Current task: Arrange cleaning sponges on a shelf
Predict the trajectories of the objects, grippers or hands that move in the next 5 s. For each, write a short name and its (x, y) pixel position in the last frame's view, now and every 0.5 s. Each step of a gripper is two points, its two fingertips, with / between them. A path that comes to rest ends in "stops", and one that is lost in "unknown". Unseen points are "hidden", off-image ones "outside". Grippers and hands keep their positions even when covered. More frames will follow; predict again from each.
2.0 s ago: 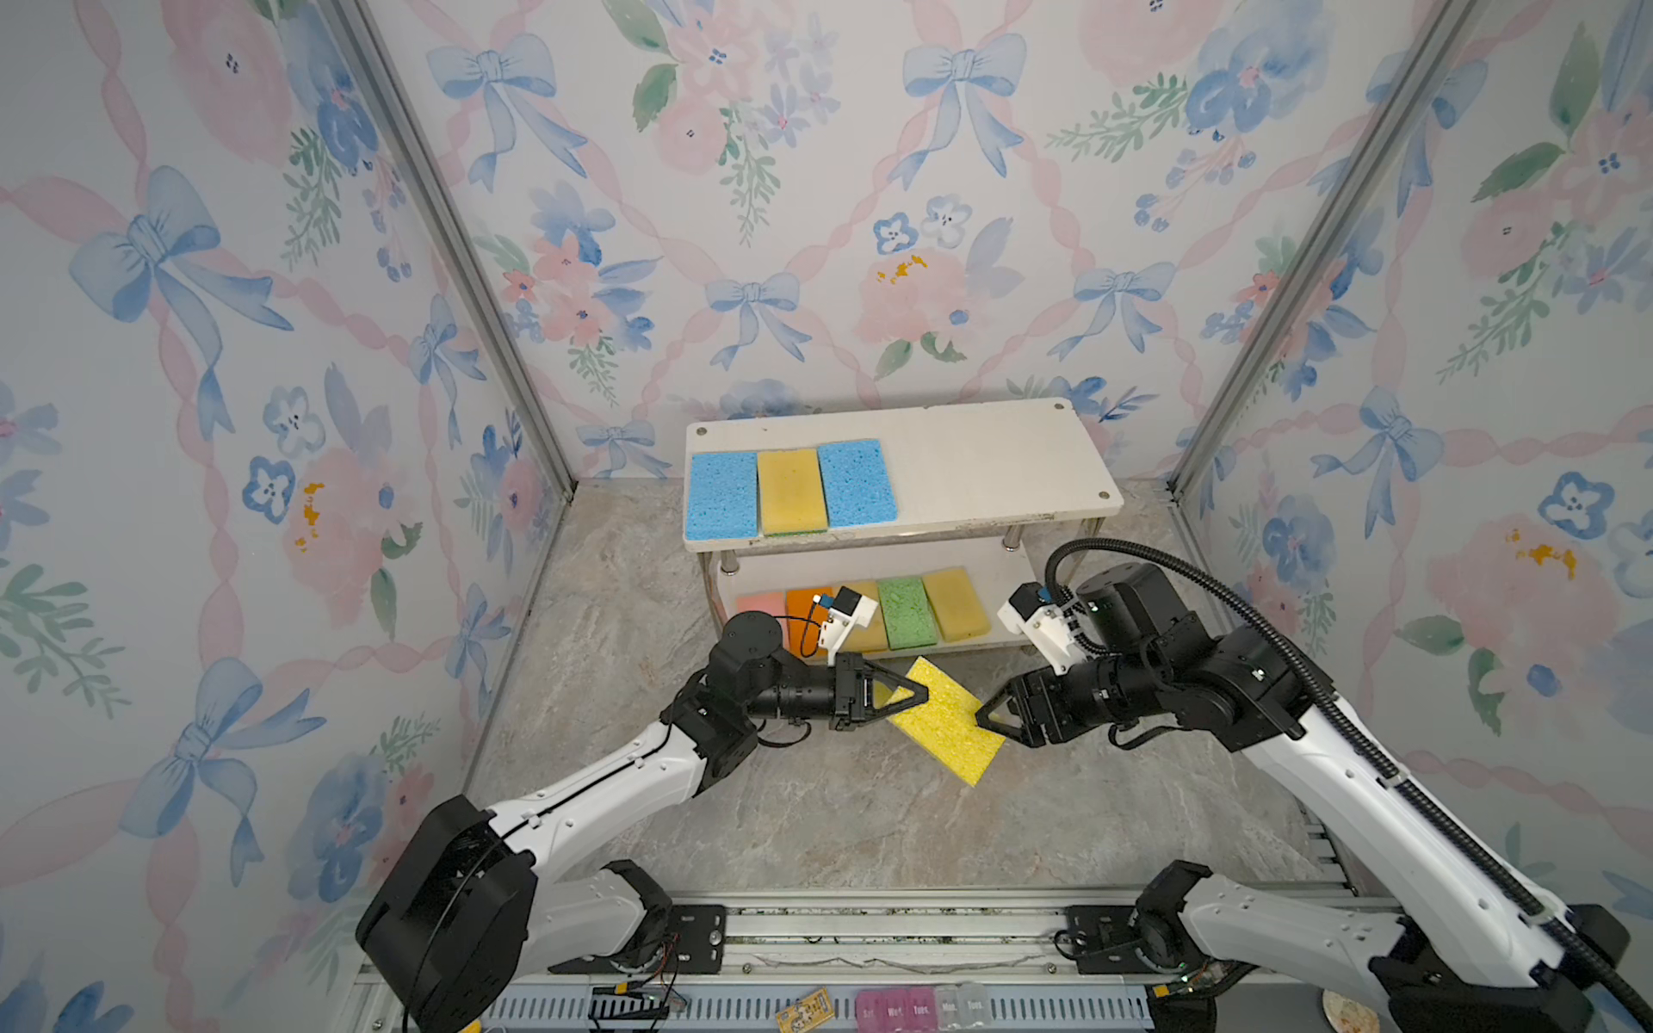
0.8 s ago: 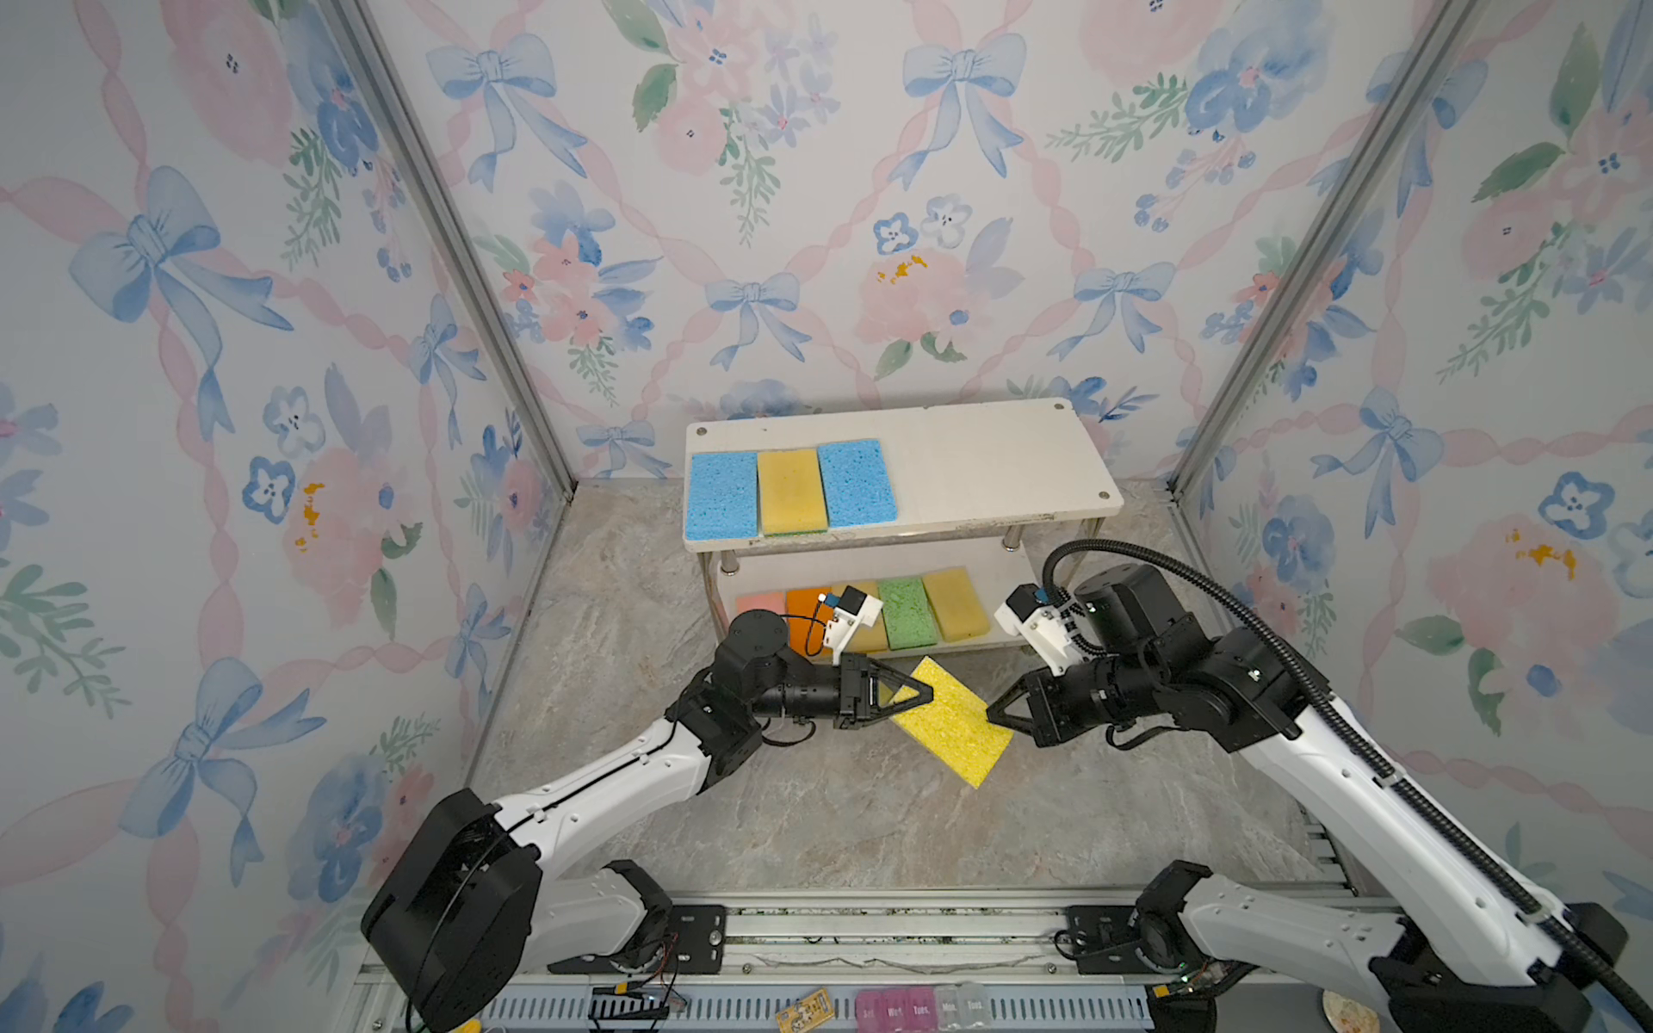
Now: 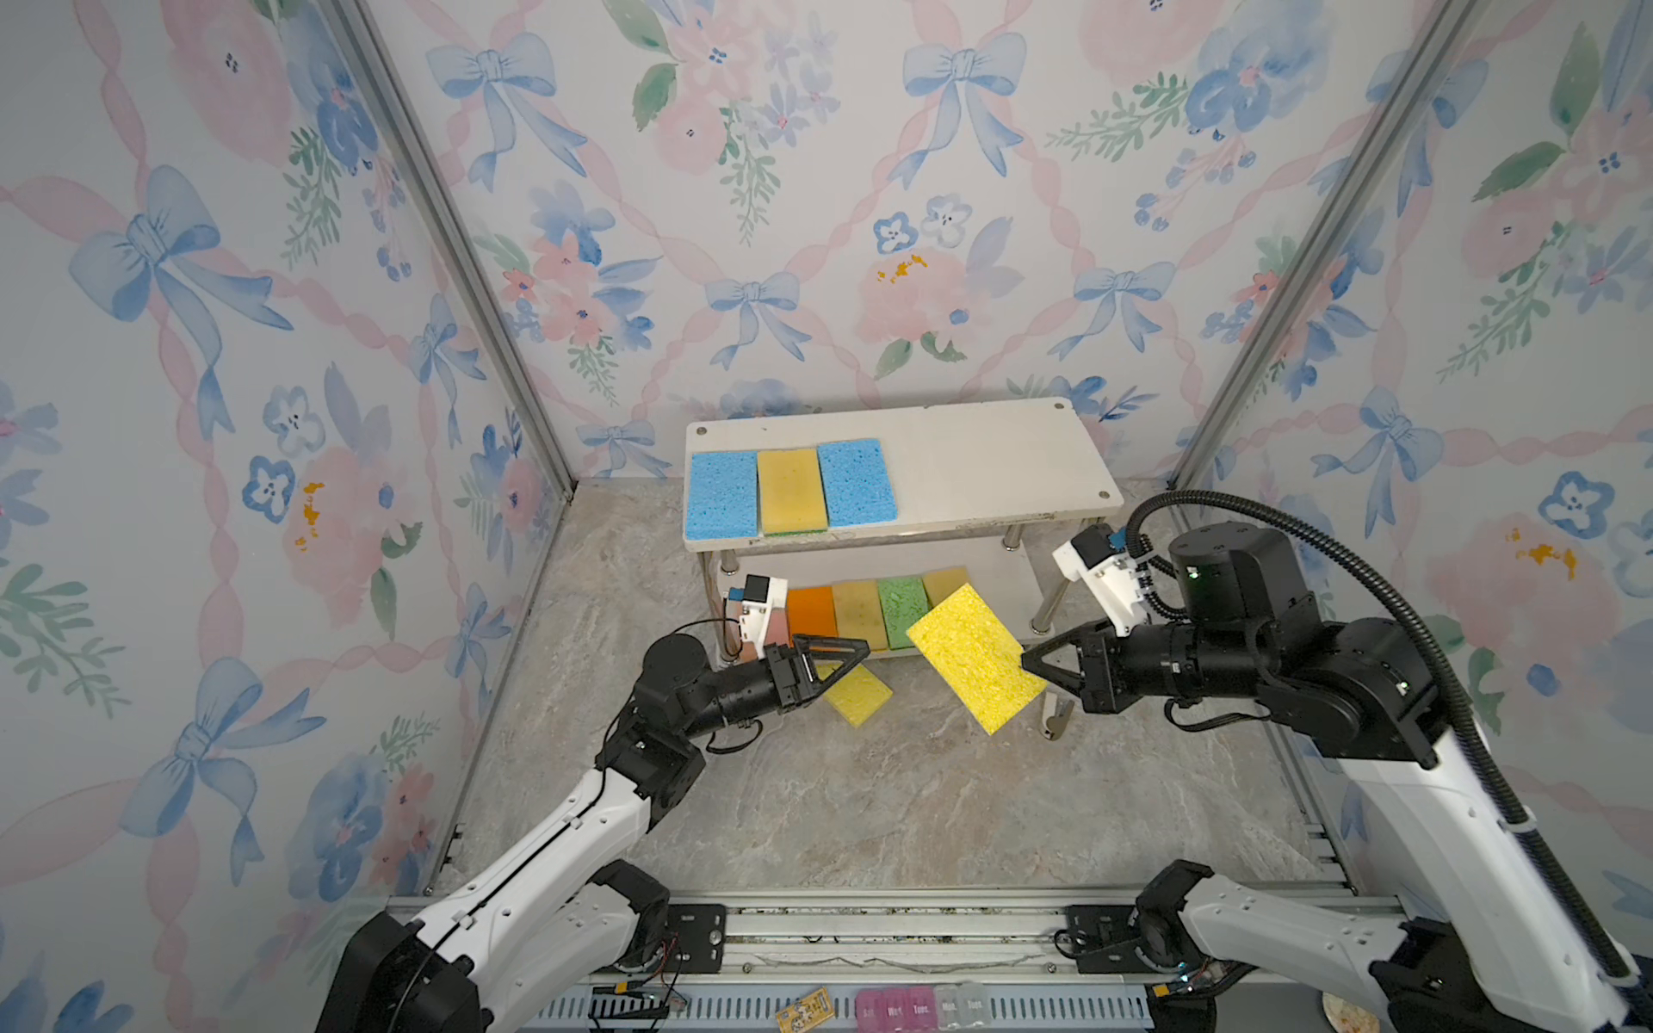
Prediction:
yellow porous sponge: (976, 659) (979, 498) (953, 462) (938, 462) (932, 462) (927, 470) stops
robot's left gripper: (855, 660)/(867, 650) (805, 663)/(829, 648) (778, 673)/(804, 654) (770, 674)/(796, 654) stops
robot's right gripper: (1025, 660)/(1025, 660) (1023, 515)/(1023, 516) (986, 473)/(987, 474) (975, 477)/(975, 478) (968, 476)/(969, 477) (962, 480)/(966, 483) (953, 472)/(966, 484) (948, 472)/(960, 484) (945, 471)/(959, 486) (940, 469)/(957, 485) (954, 456)/(972, 473)

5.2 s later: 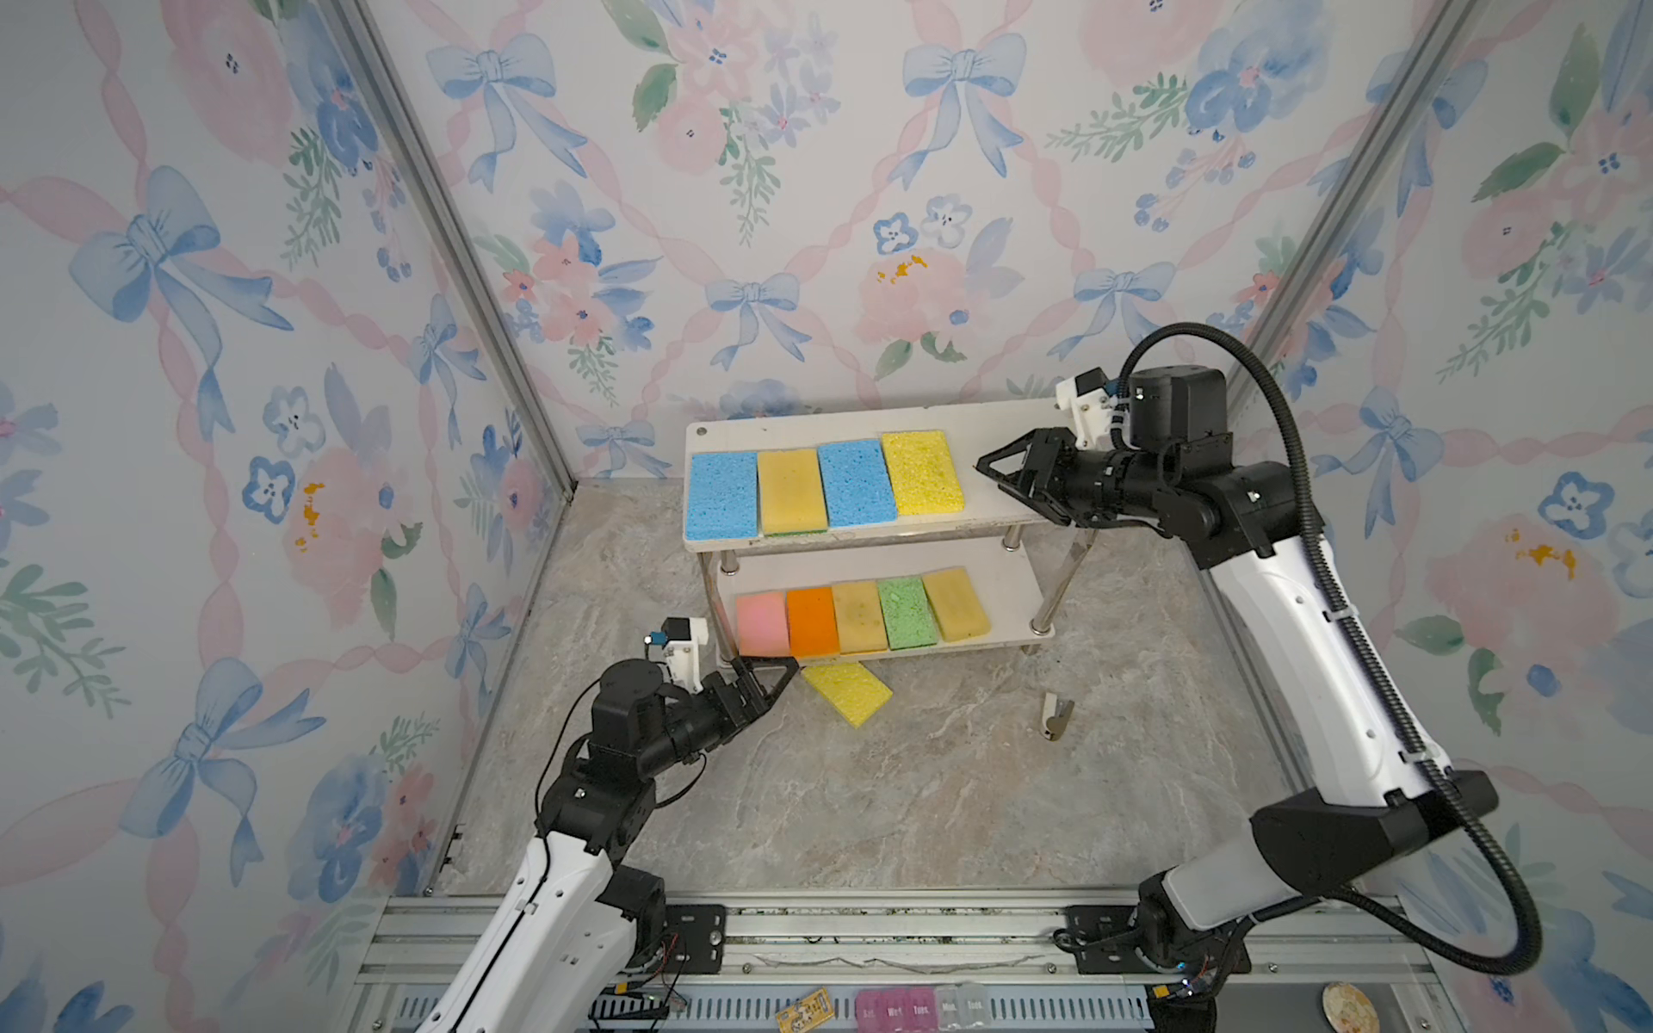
yellow porous sponge: (847, 687) (847, 687) (847, 687) (847, 687) (847, 687) (846, 687) (845, 687) (845, 689) (865, 700) (916, 704) (966, 684)
robot's left gripper: (764, 690)/(795, 664) (772, 699)/(804, 674) (764, 738)/(794, 712) (758, 750)/(787, 725) (756, 750)/(784, 723) (757, 753)/(786, 725) (757, 753)/(786, 725) (758, 755)/(786, 729) (760, 758)/(790, 731) (804, 749)/(834, 725) (900, 682)/(921, 665)
robot's right gripper: (981, 463)/(1001, 481) (1017, 662)/(1051, 683) (900, 715)/(941, 738) (854, 721)/(890, 744) (864, 717)/(890, 735) (865, 714)/(890, 731) (864, 706)/(889, 722) (870, 709)/(879, 714) (898, 721)/(899, 722) (983, 742)/(984, 743) (1002, 719)/(1003, 720)

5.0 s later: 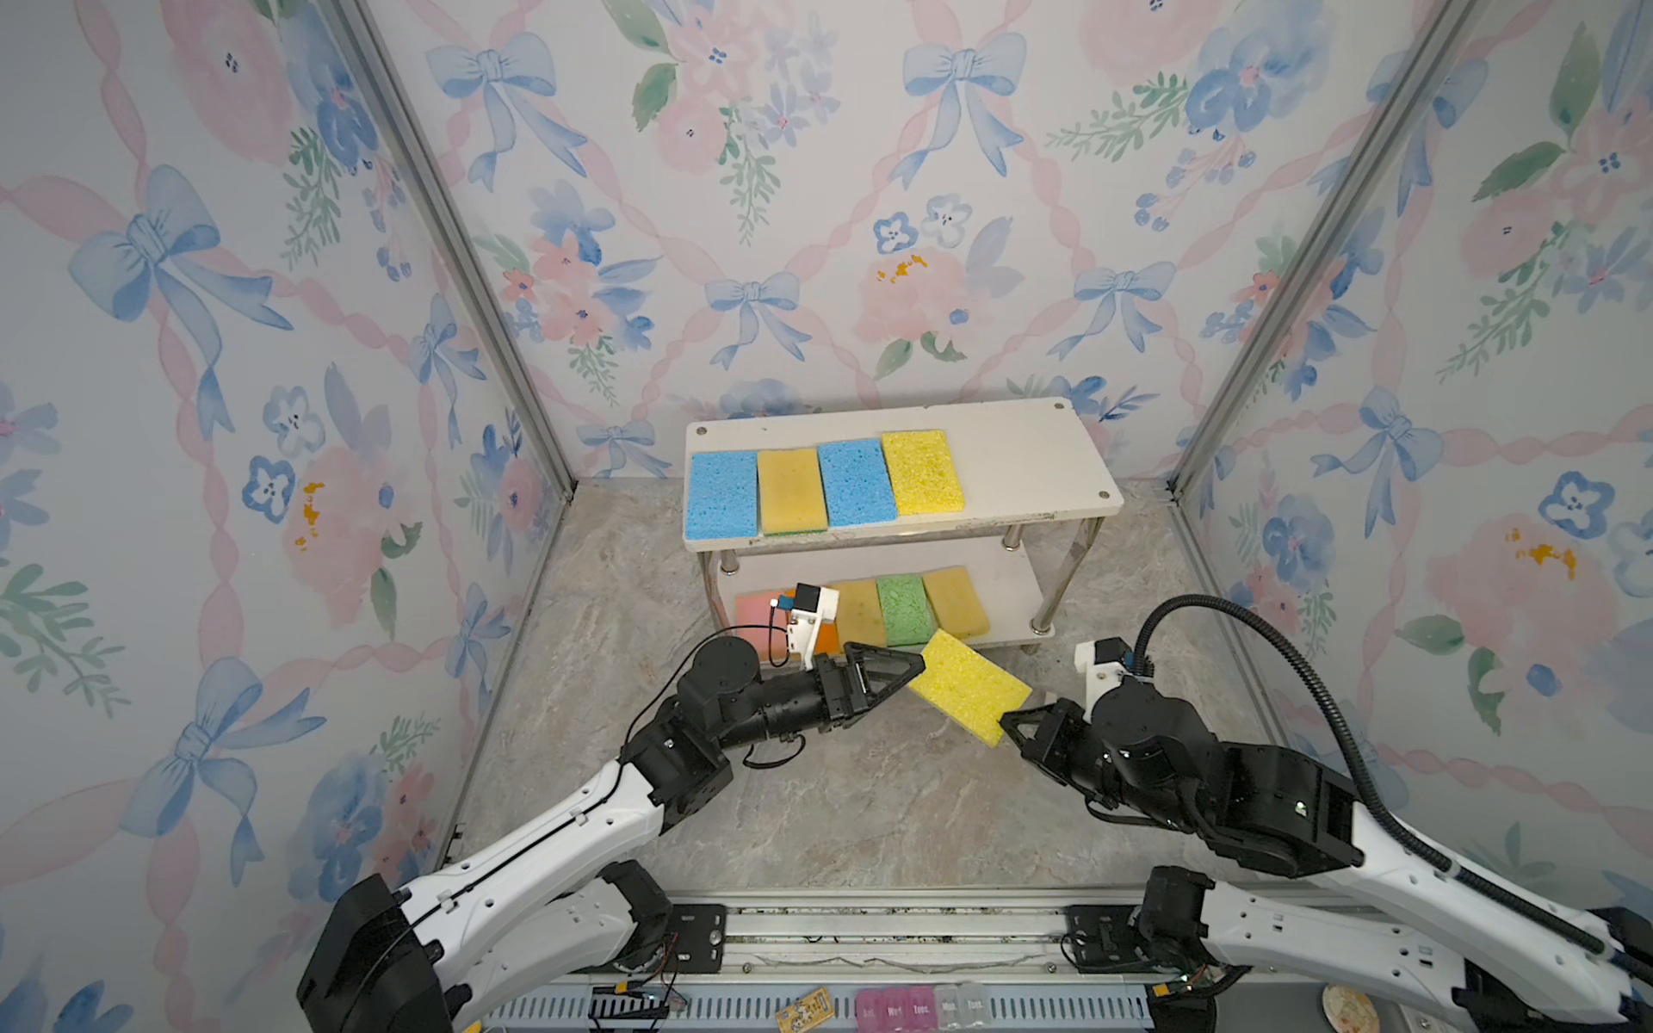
yellow porous sponge: (966, 684) (953, 682) (920, 659) (918, 664) (932, 681) (935, 688) (929, 685) (928, 682) (981, 609) (1044, 498) (1021, 486)
robot's left gripper: (900, 682)/(921, 665) (892, 692)/(911, 672) (907, 693)/(932, 676) (902, 657)/(907, 654) (917, 674)/(920, 673) (926, 686)/(928, 685) (917, 681)/(918, 680) (911, 685)/(912, 683) (890, 672)/(903, 662) (856, 650)/(876, 644) (829, 656)/(852, 647)
robot's right gripper: (1002, 719)/(1003, 720) (987, 712)/(988, 712) (955, 692)/(956, 692) (947, 696)/(948, 697) (1005, 692)/(1040, 702) (968, 718)/(1008, 714) (962, 716)/(981, 714) (964, 718)/(965, 718) (999, 672)/(1000, 672) (1092, 495)/(1093, 495) (1051, 496)/(1052, 496)

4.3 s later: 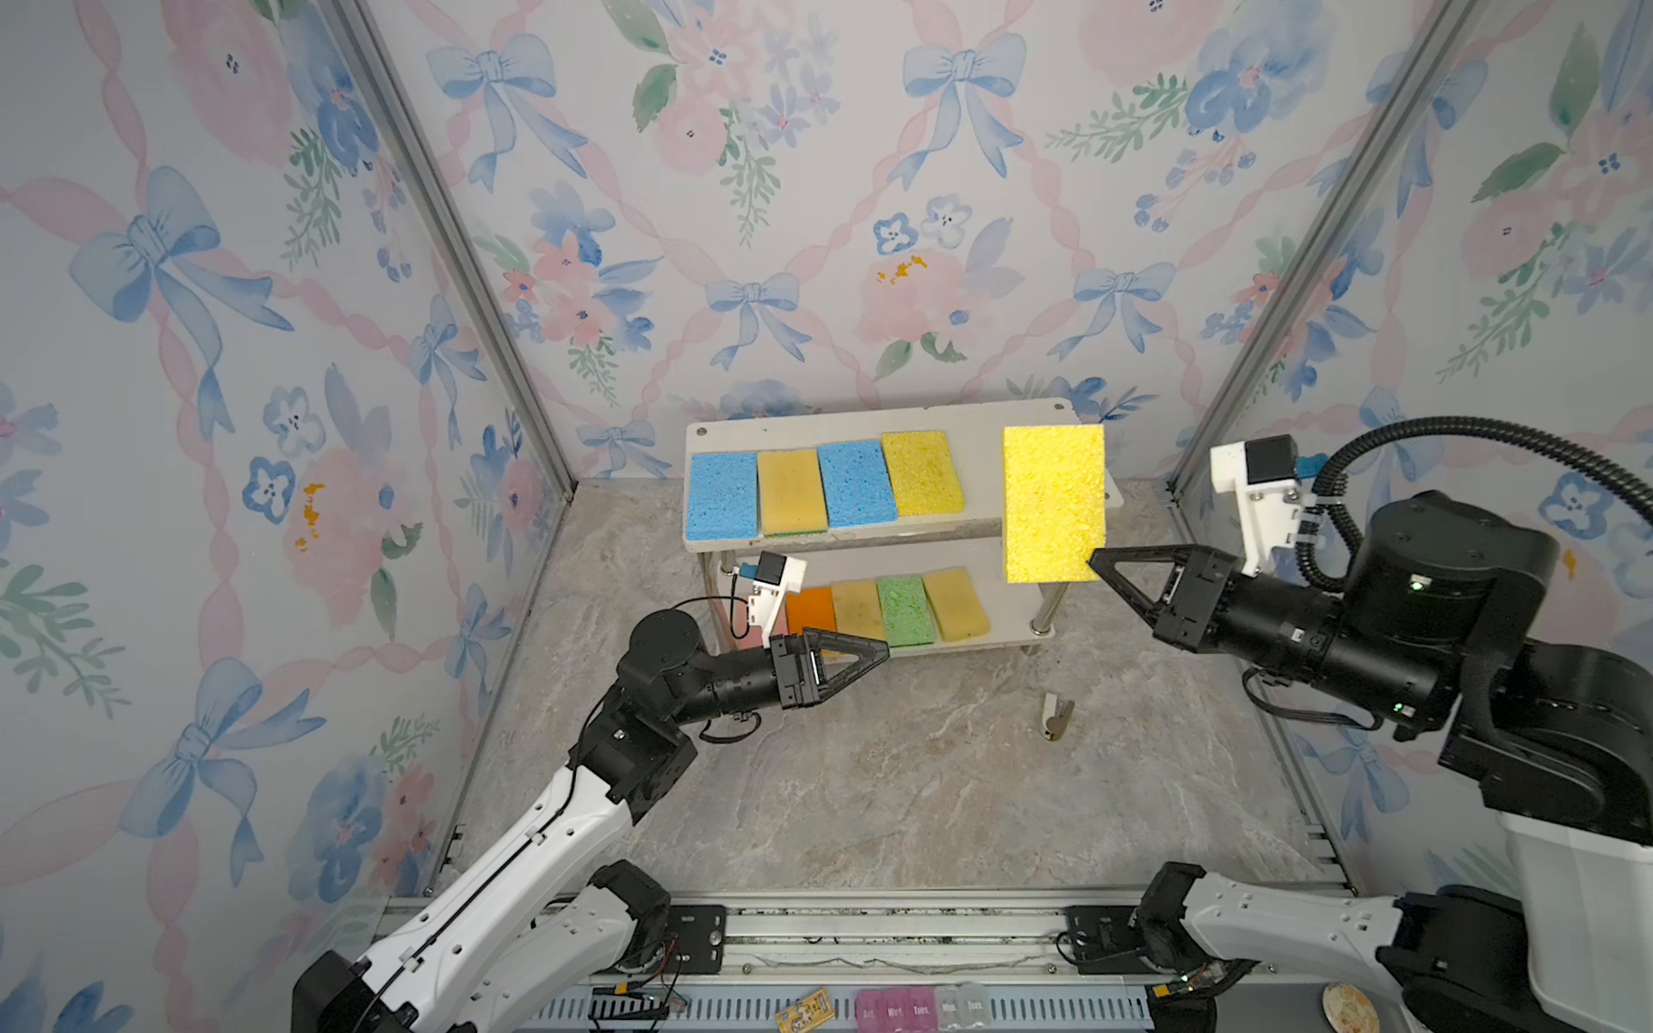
yellow porous sponge: (1054, 504) (1031, 491) (1007, 478) (1002, 469) (992, 468) stops
robot's left gripper: (871, 655)/(885, 651) (835, 652)/(856, 645) (828, 659)/(850, 648) (826, 671)/(850, 659) (826, 674)/(850, 662) (826, 675)/(849, 662) (824, 674)/(848, 661) (824, 673)/(847, 660) (823, 673)/(846, 661) (821, 672)/(844, 662) (801, 663)/(832, 653)
robot's right gripper: (1085, 555)/(1085, 555) (1047, 493)/(1047, 493) (1047, 502)/(1047, 502) (1039, 489)/(1040, 489) (1028, 484)/(1035, 489) (1015, 468)/(1044, 487) (1015, 453)/(1050, 476) (1000, 458)/(1038, 482) (986, 458)/(1025, 482) (984, 455)/(1026, 480) (1047, 461)/(1099, 488)

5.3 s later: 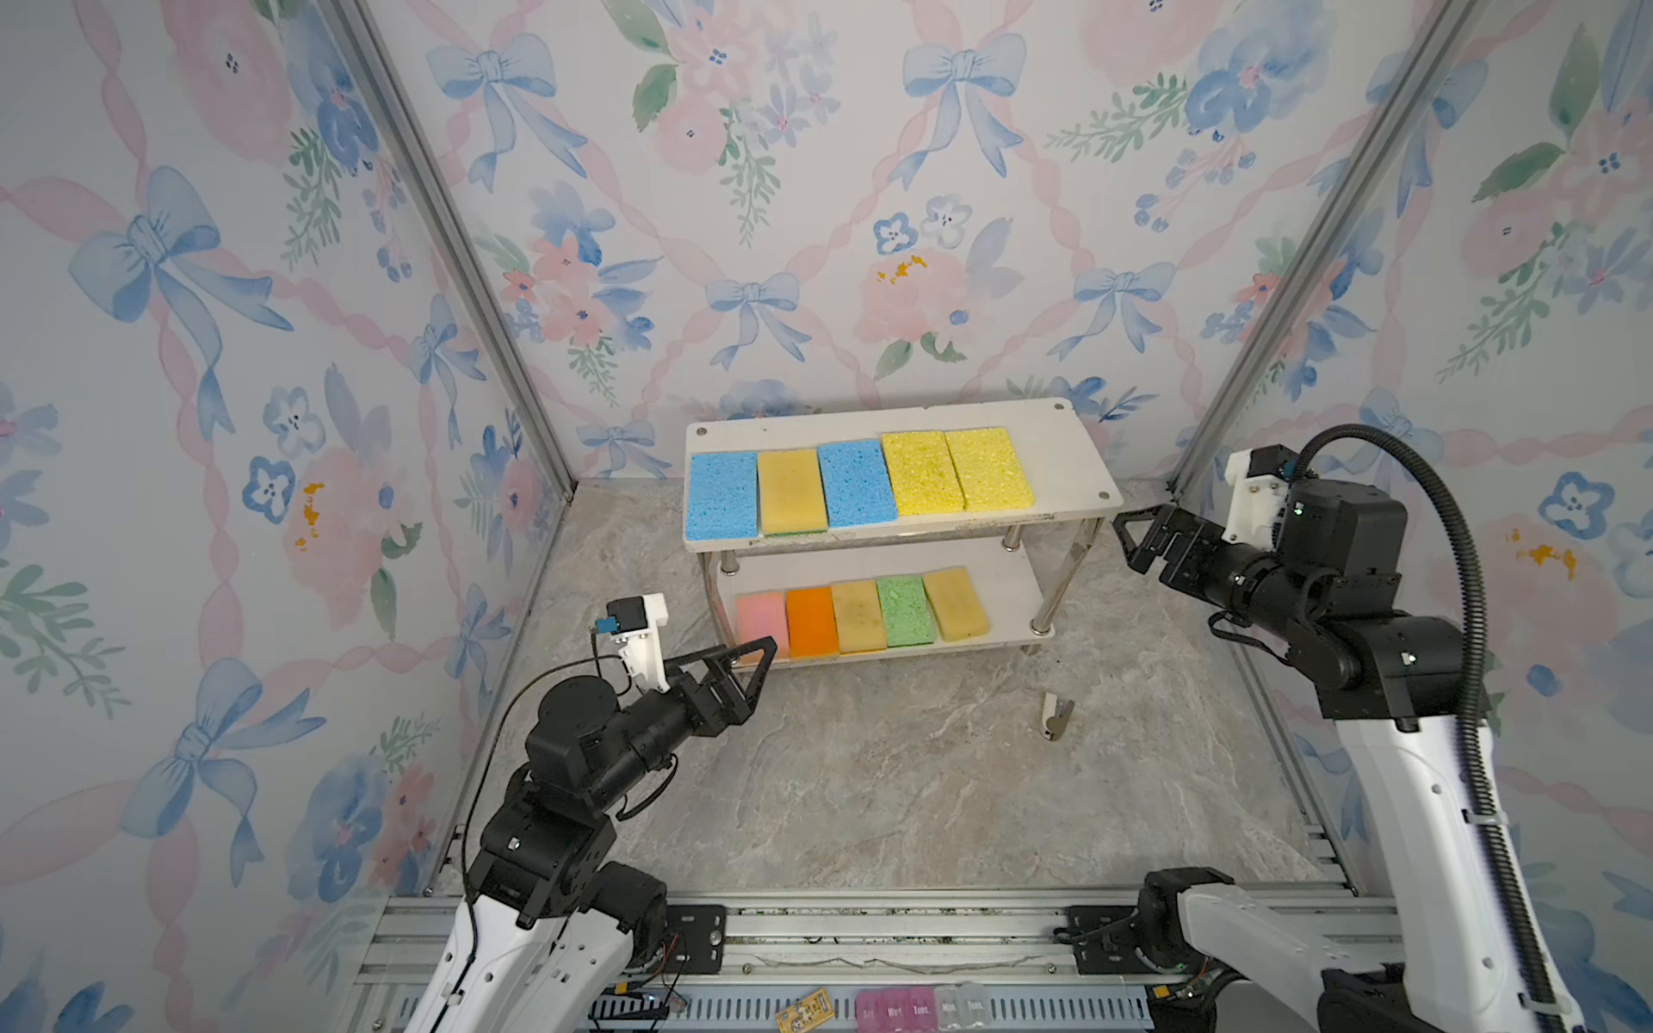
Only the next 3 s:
robot's left gripper: (727, 650)/(772, 643) (607, 700)/(668, 664) (577, 715)/(642, 667) (581, 701)/(644, 658) (602, 660)/(668, 635) (630, 629)/(697, 618) (632, 626)/(699, 616)
robot's right gripper: (1118, 519)/(1180, 545) (1111, 624)/(1182, 638) (1082, 621)/(1145, 628) (1067, 629)/(1127, 633) stops

